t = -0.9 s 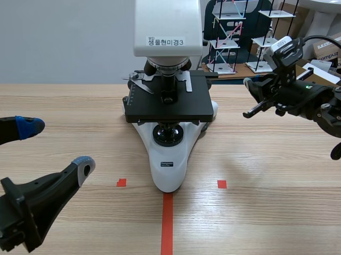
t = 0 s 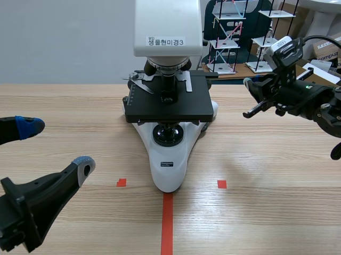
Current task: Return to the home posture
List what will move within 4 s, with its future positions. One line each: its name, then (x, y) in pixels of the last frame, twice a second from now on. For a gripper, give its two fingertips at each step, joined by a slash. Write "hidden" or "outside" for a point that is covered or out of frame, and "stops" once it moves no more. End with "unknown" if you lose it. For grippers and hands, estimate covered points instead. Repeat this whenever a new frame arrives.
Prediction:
robot's right gripper: (249, 80)/(249, 80) (249, 81)/(249, 80) (262, 110)/(263, 110) (236, 170)/(283, 132) (231, 199)/(281, 152) (232, 200)/(281, 154) (232, 200)/(281, 154) (229, 203)/(283, 152) (229, 203)/(283, 152)

